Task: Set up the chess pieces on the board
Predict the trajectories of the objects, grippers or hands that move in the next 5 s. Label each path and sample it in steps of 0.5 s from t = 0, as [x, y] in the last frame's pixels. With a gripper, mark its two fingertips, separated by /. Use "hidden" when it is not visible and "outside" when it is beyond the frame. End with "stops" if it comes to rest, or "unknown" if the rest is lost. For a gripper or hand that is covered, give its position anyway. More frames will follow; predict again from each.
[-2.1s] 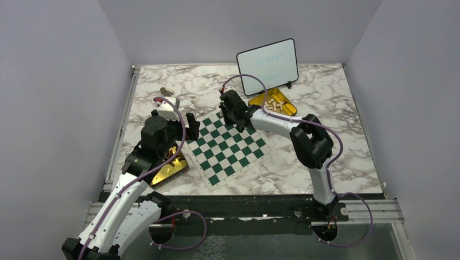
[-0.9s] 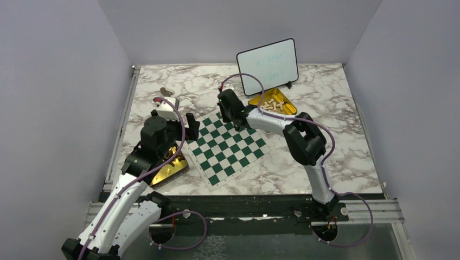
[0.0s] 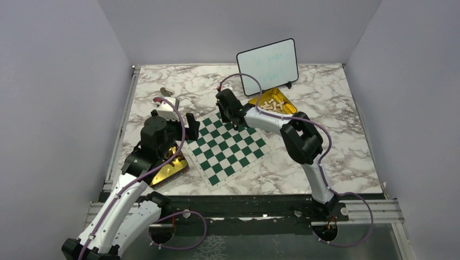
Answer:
robot's left gripper: [176, 119]/[199, 122] [176, 119]/[199, 122] [176, 119]/[198, 122] [176, 119]/[198, 122] [176, 119]/[198, 122] [177, 119]/[199, 122] [177, 119]/[199, 122] [177, 119]/[199, 122] [177, 119]/[199, 122] [177, 120]/[199, 122] [187, 123]/[207, 125]
robot's right gripper: [223, 117]/[226, 116] [224, 118]/[228, 117] [227, 105]/[231, 104] [263, 103]/[267, 102] [271, 107]/[277, 105] [272, 110]/[278, 108] [270, 114]/[276, 111] [268, 114]/[272, 112] stops

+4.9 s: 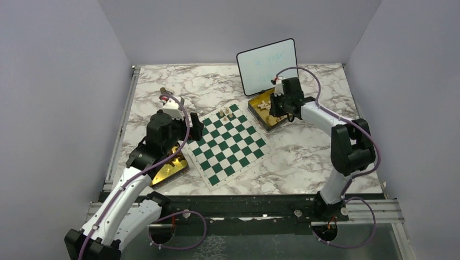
white chess piece: hidden hidden [254, 118] [250, 120] [244, 124] [241, 124] [238, 124] [232, 117] hidden hidden hidden
white chess piece: hidden hidden [270, 126] [259, 139] [256, 142] stops
robot's left gripper: [182, 121]/[203, 124] [209, 121]/[223, 119] [224, 120]/[235, 117] [225, 121]/[235, 117] [231, 121]/[238, 118] [235, 122]/[240, 119] [239, 122]/[240, 121] [232, 119]/[234, 118] [210, 114]/[212, 114] [198, 118]/[200, 118] [193, 122]/[194, 121]
robot's right gripper: [271, 113]/[273, 112] [258, 116]/[260, 115] [254, 115]/[256, 114] [253, 125]/[255, 124] [247, 127]/[248, 125] [243, 127]/[244, 126] [240, 126]/[242, 124] [238, 129]/[247, 123] [242, 126]/[255, 121] [244, 130]/[257, 126] [245, 130]/[258, 127]

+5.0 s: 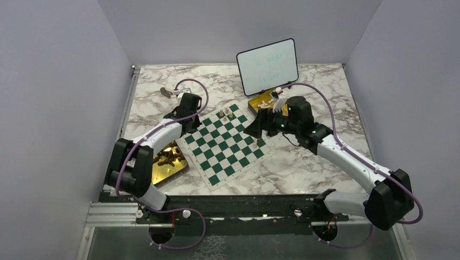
robot's left gripper: [193, 122]/[194, 122] [195, 124]/[197, 124] [198, 122]/[200, 122] [199, 123]/[201, 123] [198, 123]/[204, 122] [196, 106]/[207, 104] [187, 113]/[201, 113] [184, 114]/[199, 114] [176, 111]/[192, 110] stops
robot's right gripper: [244, 130]/[258, 127] [245, 132]/[259, 129] [247, 134]/[261, 129] [247, 135]/[262, 131] [248, 136]/[263, 132] [254, 133]/[268, 133] [254, 136]/[264, 129] [259, 145]/[258, 135] [258, 143]/[256, 134] stops

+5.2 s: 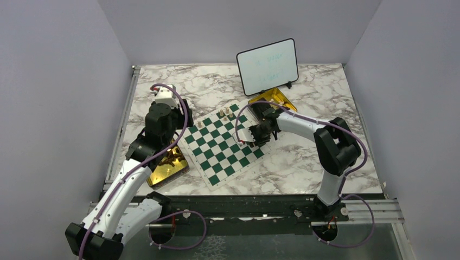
white chess piece: [253, 144] [253, 144] [251, 143] [244, 135] [233, 126] [229, 126] [228, 126] [226, 124] hidden [208, 119] [207, 120]
robot's left gripper: [175, 111]/[190, 110] [175, 111]/[190, 110] [175, 111]/[191, 110] [181, 113]/[196, 112] [207, 123]/[215, 122] [222, 123]/[229, 123] [227, 124]/[228, 124] [220, 118]/[222, 118] [209, 105]/[211, 105] [207, 114]/[208, 114] [206, 116]/[208, 116]
robot's right gripper: [257, 143]/[254, 137] [257, 143]/[254, 137] [256, 143]/[254, 140] [248, 138]/[247, 135] [233, 129]/[233, 126] [230, 130]/[230, 128] [230, 130]/[230, 127] [239, 147]/[242, 129] [250, 128]/[263, 115] [258, 124]/[275, 113] [259, 126]/[275, 115]

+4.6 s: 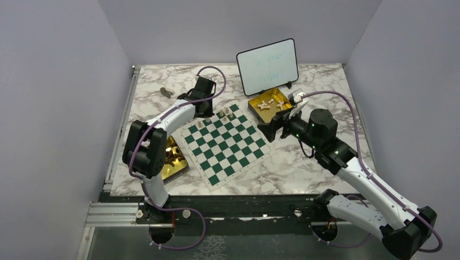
robot's left gripper: [207, 114]/[208, 114] [206, 117]/[207, 117] [205, 116]/[207, 116] [205, 116]/[207, 116] [202, 118]/[210, 117] [200, 105]/[213, 105] [196, 116]/[215, 117] [194, 121]/[213, 122] stops
robot's right gripper: [258, 125]/[275, 113] [259, 126]/[275, 115] [259, 127]/[276, 116] [259, 128]/[276, 117] [259, 129]/[275, 120] [267, 125]/[287, 123] [264, 116]/[283, 114] [271, 107]/[277, 109] [267, 98]/[271, 102] [270, 105]/[272, 109] [271, 108]/[273, 113]

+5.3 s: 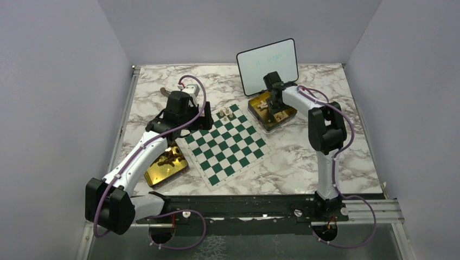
white chess piece: [267, 107] [267, 108] [267, 108] [267, 109] [263, 107] [258, 105] [246, 106] [244, 104] [243, 109] [242, 118] [240, 120]
robot's left gripper: [193, 120]/[213, 121] [193, 120]/[213, 121] [193, 120]/[213, 121] [191, 120]/[211, 120] [192, 121]/[212, 122] [219, 118]/[230, 116] [236, 113]/[243, 110] [239, 108]/[245, 106] [243, 109]/[244, 109] [239, 119]/[240, 120] [233, 117]/[237, 123]
robot's right gripper: [271, 107]/[273, 112] [270, 103]/[271, 109] [268, 103]/[270, 108] [270, 107]/[271, 109] [275, 100]/[276, 102] [261, 97]/[262, 99] [246, 98]/[247, 99] [244, 99]/[245, 100] [243, 101]/[244, 102] [244, 115]/[244, 115] [244, 120]/[245, 120]

